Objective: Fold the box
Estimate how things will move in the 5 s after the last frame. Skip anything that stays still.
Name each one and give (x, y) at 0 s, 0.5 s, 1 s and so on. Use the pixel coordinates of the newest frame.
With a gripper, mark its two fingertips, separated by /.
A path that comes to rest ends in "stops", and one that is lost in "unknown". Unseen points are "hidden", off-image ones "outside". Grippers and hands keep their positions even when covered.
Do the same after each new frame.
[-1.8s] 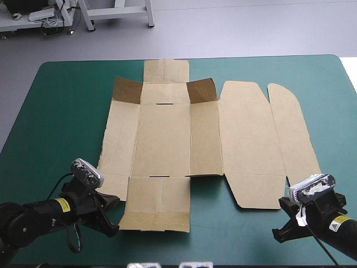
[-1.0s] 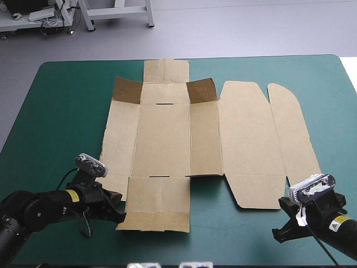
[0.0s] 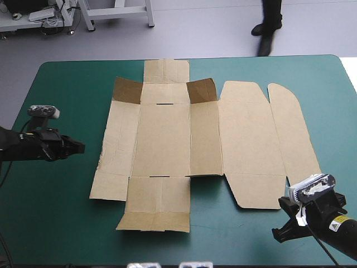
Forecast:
brown cardboard box: (201, 142) (201, 142) (201, 142) (201, 142) (202, 142) (201, 141) (205, 139) (215, 136) (205, 161) (200, 173) (188, 180)
left gripper: (84, 145)/(84, 147) (71, 149)/(70, 153) (90, 150)/(74, 160) (112, 151)/(98, 162) (124, 153)/(116, 161) (123, 153)/(121, 157) (126, 138)/(125, 142) (136, 110)/(134, 112) (146, 105)/(145, 108) (159, 112)/(158, 114) (155, 117)/(153, 120)
right gripper: (279, 200)/(281, 198) (279, 200)/(281, 198) (279, 200)/(281, 198) (278, 200)/(280, 197) (277, 200)/(279, 197) (277, 200)/(279, 197) (277, 199)/(280, 197) (277, 198)/(280, 195) (280, 184)/(283, 182) (292, 161)/(295, 158) (294, 121)/(296, 118)

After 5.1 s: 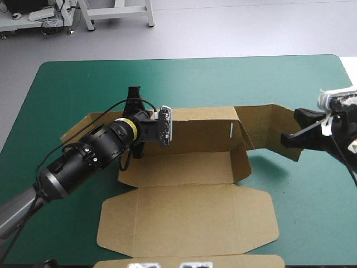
brown cardboard box: (185, 181) (182, 180) (179, 179) (179, 178) (179, 178) (176, 180) (174, 181) stops
left gripper: (153, 118)/(152, 122) (150, 117)/(149, 121) (147, 116)/(146, 120) (144, 123)/(144, 127) stops
right gripper: (294, 112)/(296, 109) (270, 102)/(272, 98) (246, 91)/(247, 88) (244, 94)/(245, 91) (237, 102)/(238, 99) (240, 117)/(241, 114) (236, 132)/(237, 129) (232, 145)/(234, 142) (231, 154)/(237, 147) (217, 158)/(236, 143) (218, 152)/(233, 143)

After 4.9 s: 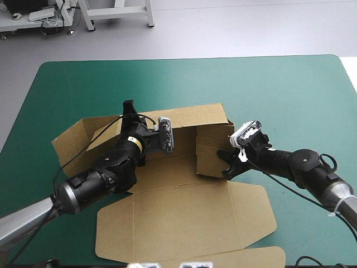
brown cardboard box: (173, 181) (175, 183) (176, 184) (180, 183) (183, 181) (184, 181) (188, 180) (194, 183) (199, 184) (203, 181) (202, 180)
left gripper: (144, 123)/(144, 127) (146, 115)/(150, 134) (148, 107)/(157, 140) (163, 113)/(168, 146) (178, 119)/(180, 153) (120, 101)/(128, 118) (73, 95)/(77, 99) (57, 97)/(60, 99) (48, 98)/(51, 100) (53, 99)/(55, 101) (54, 102)/(57, 104)
right gripper: (218, 152)/(233, 143) (221, 149)/(233, 143) (225, 146)/(233, 142) (227, 142)/(234, 138) (228, 137)/(235, 134) (228, 136)/(234, 133) (235, 139)/(240, 136) (243, 141)/(249, 138) (247, 140)/(253, 138) (242, 134)/(248, 132) (240, 142)/(250, 139)

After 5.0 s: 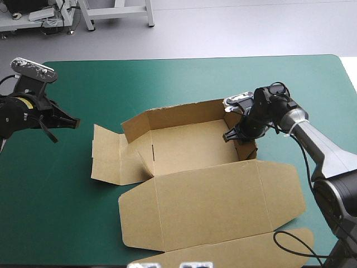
brown cardboard box: (202, 180) (202, 180) (202, 180) (202, 180) (200, 182) (215, 170) (233, 155) (232, 154) (232, 154) (219, 150) (206, 147)
left gripper: (54, 102)/(57, 104) (54, 102)/(57, 104) (56, 106)/(59, 109) (59, 141)/(61, 143) (59, 147)/(61, 149) (59, 138)/(60, 141) (58, 127)/(59, 130) (59, 127)/(60, 131) (60, 128)/(61, 132) (69, 127)/(70, 131) (99, 129)/(100, 133)
right gripper: (240, 143)/(250, 140) (235, 133)/(256, 124) (234, 126)/(257, 118) (227, 136)/(251, 128) (234, 134)/(243, 131) (259, 113)/(266, 111) (287, 89)/(295, 87) (287, 88)/(295, 86) (287, 87)/(295, 85) (279, 85)/(291, 82) (270, 82)/(285, 79)

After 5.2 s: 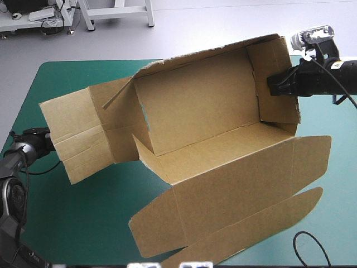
brown cardboard box: (203, 147) (219, 148) (228, 146) (231, 145) (235, 143) (238, 141) (228, 141) (210, 142) (192, 144) (187, 146) (184, 167)
left gripper: (117, 132)/(117, 135) (130, 123)/(130, 127) (141, 116)/(142, 119) (149, 111)/(150, 115) (162, 110)/(162, 118) (171, 107)/(171, 118) (163, 102)/(165, 112) (146, 97)/(153, 104) (129, 92)/(142, 96) (122, 92)/(131, 94) (125, 105)/(130, 107)
right gripper: (268, 82)/(283, 78) (275, 80)/(288, 78) (278, 78)/(291, 76) (279, 77)/(292, 75) (280, 75)/(293, 73) (282, 73)/(294, 71) (272, 74)/(283, 72) (254, 75)/(262, 74) (235, 77)/(242, 76) (233, 79)/(239, 78) (230, 107)/(237, 106)

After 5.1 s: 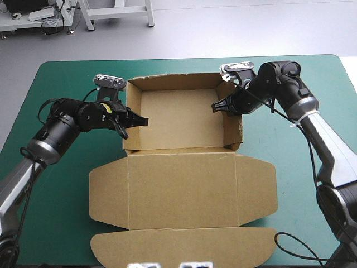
brown cardboard box: (183, 172) (190, 184) (190, 186) (190, 186) (190, 186) (190, 186) (190, 186) (190, 186) (190, 186) (206, 184) (225, 182)
left gripper: (126, 108)/(131, 111) (139, 123)/(144, 125) (143, 127)/(148, 129) (140, 143)/(150, 153) (134, 128)/(153, 138) (119, 115)/(138, 124) (97, 113)/(111, 120) (84, 152)/(89, 156) (78, 179)/(81, 182) (75, 185)/(77, 187) (71, 186)/(73, 188)
right gripper: (229, 114)/(236, 113) (232, 130)/(238, 128) (234, 136)/(239, 134) (225, 137)/(237, 135) (214, 136)/(243, 130) (220, 114)/(246, 106) (225, 112)/(248, 104) (221, 116)/(245, 108) (216, 124)/(242, 116) (231, 122)/(250, 116) (251, 117)/(261, 114)

